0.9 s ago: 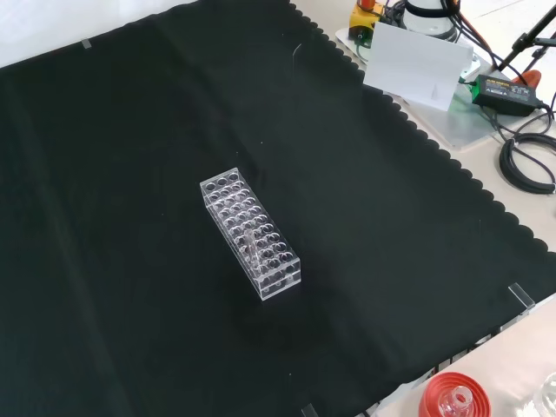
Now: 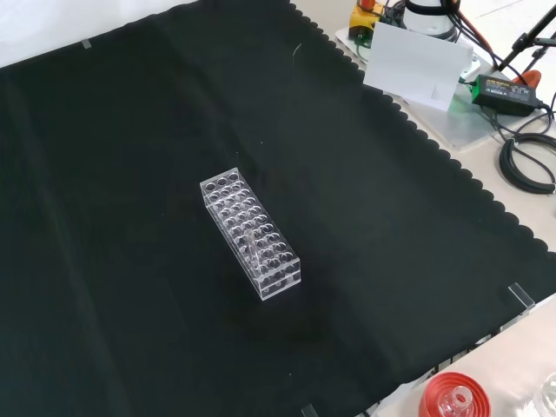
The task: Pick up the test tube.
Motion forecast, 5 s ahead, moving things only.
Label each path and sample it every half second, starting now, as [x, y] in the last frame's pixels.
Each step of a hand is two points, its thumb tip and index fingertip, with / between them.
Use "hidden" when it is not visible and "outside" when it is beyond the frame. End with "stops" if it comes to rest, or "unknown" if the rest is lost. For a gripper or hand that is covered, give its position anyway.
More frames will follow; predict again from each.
white five-fingered robot hand: outside outside outside outside [256, 21]/[191, 26] [256, 71]/[195, 88] [267, 118]/[210, 142] [277, 164]/[225, 197] [280, 198]/[234, 235] [273, 211]/[231, 248] [267, 222]/[231, 254]

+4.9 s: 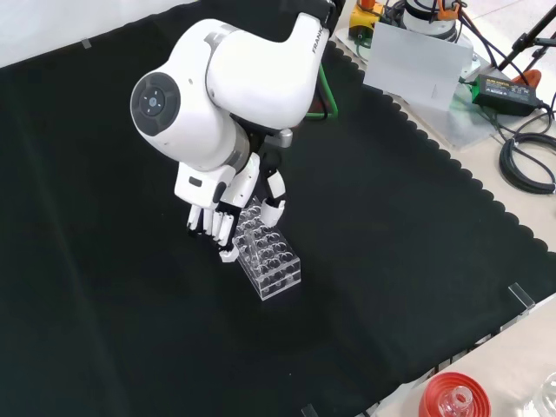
clear glass test tube: [252, 249] [252, 249] [252, 249] [254, 249] [256, 249] [256, 249] [255, 249] [255, 249] [254, 246] [251, 242] [249, 235]
white five-fingered robot hand: [268, 222]/[229, 258] [262, 218]/[236, 240] [262, 224]/[235, 247] [262, 228]/[242, 247] [261, 231]/[250, 247] [259, 233]/[252, 247] [257, 232]/[253, 247] [256, 231]/[252, 246] [254, 225]/[249, 241] [250, 218]/[245, 234] [247, 210]/[242, 226]

